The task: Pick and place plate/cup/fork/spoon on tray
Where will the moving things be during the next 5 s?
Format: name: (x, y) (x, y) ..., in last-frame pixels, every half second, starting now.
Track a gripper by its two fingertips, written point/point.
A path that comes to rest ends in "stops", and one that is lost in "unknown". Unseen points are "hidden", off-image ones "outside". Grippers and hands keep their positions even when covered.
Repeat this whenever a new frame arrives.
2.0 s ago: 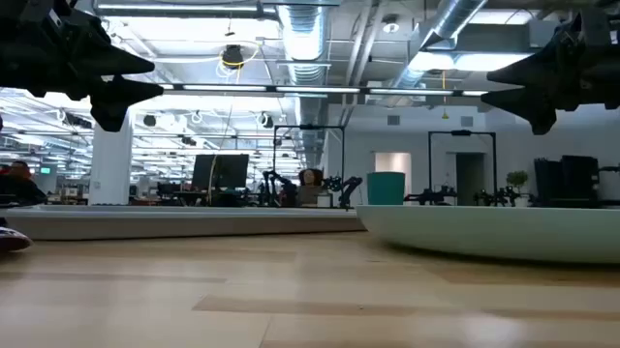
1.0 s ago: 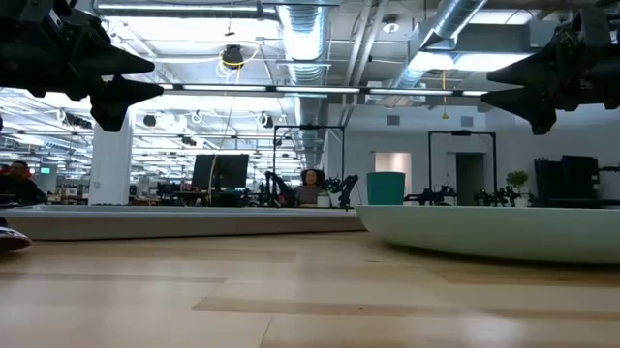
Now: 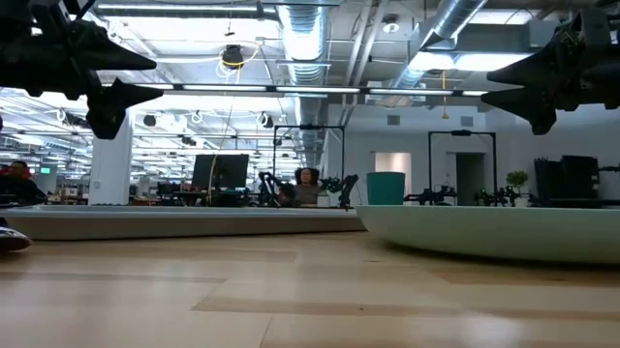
teal cup: (386, 196) (386, 196) (386, 196) (386, 196) (386, 196) (386, 196) (386, 196) (387, 196) (379, 176) (355, 129) (307, 136)
robot's left gripper: (162, 94)/(156, 70) (166, 103)/(167, 78) (165, 102)/(168, 78) (156, 20)/outside outside (179, 20)/outside (175, 26)/(186, 6) (172, 31)/(184, 12) (175, 39)/(188, 21) stops
robot's right gripper: (488, 81)/(482, 102) (488, 79)/(482, 102) (483, 77)/(482, 111) outside/(488, 28) outside/(454, 6) (403, 104)/(423, 112) (394, 158)/(414, 162) (395, 179)/(408, 180) (402, 175)/(403, 175) (365, 109)/(365, 109) (319, 121)/(319, 121)

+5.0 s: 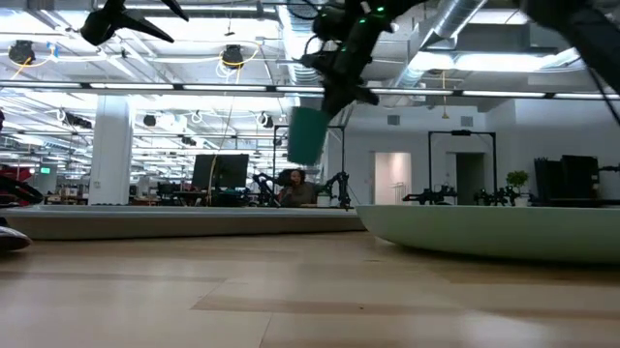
teal cup: (307, 136) (288, 175) (279, 185) (278, 186) (282, 190) (285, 190) stops
robot's left gripper: (175, 42)/(188, 25) (173, 44)/(186, 27) (173, 45)/(186, 27) (171, 47)/(185, 29) (171, 47)/(185, 29) (171, 47)/(185, 29) (170, 48)/(184, 31) (240, 83)/(251, 71) (268, 147)/(282, 136) (265, 159)/(282, 153) (267, 166)/(279, 162)
robot's right gripper: (319, 121)/(319, 121) (299, 157)/(300, 157) (292, 166)/(292, 167) (290, 166)/(293, 167) (289, 165)/(294, 167) (285, 162)/(298, 166) (288, 117)/(302, 125) (362, 61)/(372, 68) (417, 2)/(428, 11) stops

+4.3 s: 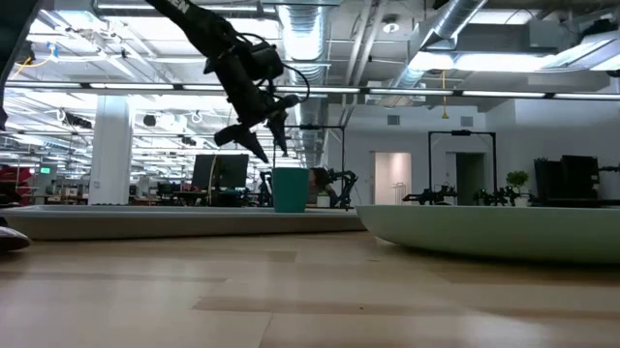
teal cup: (291, 191) (290, 191) (289, 191) (289, 191) (273, 189) (258, 189) (254, 191) (251, 192) stops
robot's left gripper: (268, 161)/(284, 154) (265, 161)/(279, 156) (268, 172)/(279, 169) (273, 175)/(273, 175) (259, 169)/(259, 169) (246, 172)/(246, 172) (241, 173)/(241, 173) (238, 175)/(238, 175) (233, 175)/(243, 175) (231, 175)/(248, 175) (234, 176)/(235, 176)

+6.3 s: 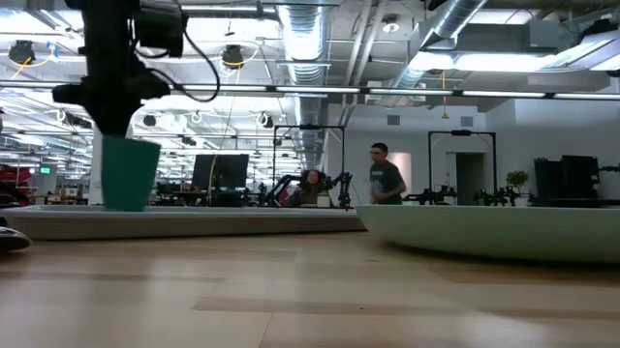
teal cup: (129, 174) (136, 179) (143, 184) (141, 187) (135, 187) stops
robot's left gripper: (115, 150)/(115, 150) (117, 154)/(117, 154) (129, 165)/(129, 165) (121, 164)/(121, 164) (118, 164)/(119, 164) (111, 163)/(117, 165) (114, 157)/(137, 158) (139, 129)/(162, 125) (142, 104)/(165, 95) (162, 80)/(182, 64) (165, 77)/(185, 60)
robot's right gripper: outside/(428, 8) outside/(428, 8) outside/(428, 8) outside/(428, 8) outside/(428, 8) outside/(428, 8) outside/(428, 8) (417, 8)/(427, 17) (471, 86)/(482, 94) (544, 145)/(565, 152) (556, 178)/(577, 187)

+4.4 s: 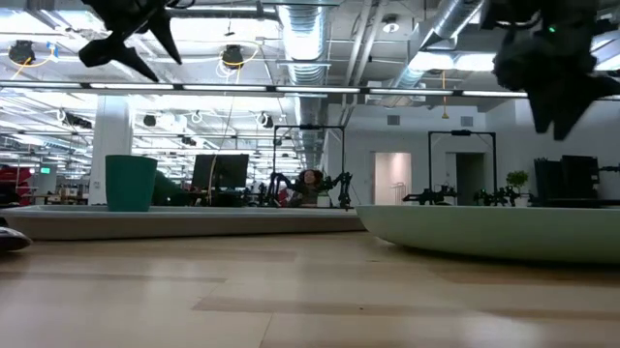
pale green plate: (547, 232) (547, 232) (547, 232) (546, 232) (545, 232) (548, 232) (553, 230) (510, 207) (448, 147) (388, 77) (361, 50)
robot's left gripper: (160, 81)/(180, 66) (165, 77)/(184, 61) (166, 76)/(185, 60) (166, 76)/(186, 60) (166, 76)/(185, 60) (166, 77)/(185, 60) (166, 77)/(185, 60) (171, 72)/(189, 53) (193, 58)/(208, 36) (244, 38)/(255, 15) (273, 45)/(284, 20)
robot's right gripper: (540, 136)/(560, 143) (551, 173)/(572, 182) (562, 197)/(584, 205) (551, 195)/(570, 203) (560, 208)/(579, 217) (561, 214)/(580, 222) (577, 237)/(585, 239) (538, 201)/(539, 201) (484, 120)/(484, 120) (435, 72)/(436, 72) (420, 67)/(420, 67)

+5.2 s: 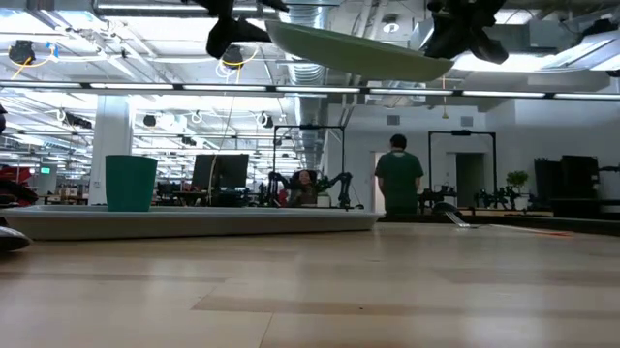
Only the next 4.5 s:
pale green plate: (358, 51) (349, 44) (342, 52) (329, 51) (271, 51) (225, 46) (263, 26) (248, 47) (237, 61) (246, 54)
robot's left gripper: (278, 37)/(288, 11) (285, 39)/(293, 16) (283, 54)/(284, 53) (270, 69)/(270, 68) (218, 77)/(219, 77) (171, 74)/(171, 73) (200, 58)/(200, 57) (197, 62)/(197, 62) (186, 71)/(186, 71) (189, 70)/(189, 69)
robot's right gripper: (420, 69)/(421, 69) (412, 63)/(413, 64) (410, 61)/(411, 62) (397, 38)/(412, 58) (404, 17)/(418, 36) (409, 23)/(422, 40) (360, 57)/(375, 74) (339, 71)/(354, 91) (337, 54)/(351, 75) (324, 88)/(338, 108)

